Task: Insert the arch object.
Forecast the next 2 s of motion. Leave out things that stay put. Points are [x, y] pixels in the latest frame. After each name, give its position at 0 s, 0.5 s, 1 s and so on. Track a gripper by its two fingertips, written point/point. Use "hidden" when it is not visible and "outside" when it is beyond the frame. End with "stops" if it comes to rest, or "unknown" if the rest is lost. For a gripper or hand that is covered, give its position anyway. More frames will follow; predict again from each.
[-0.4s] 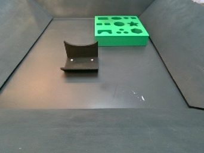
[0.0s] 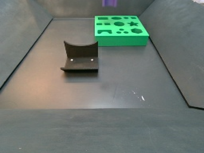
purple arch peg: [109, 3] [108, 12] [106, 15] [105, 16] [105, 16]
robot gripper: outside outside [97, 1]/[115, 1] [96, 2]/[114, 2] [96, 7]/[114, 7]

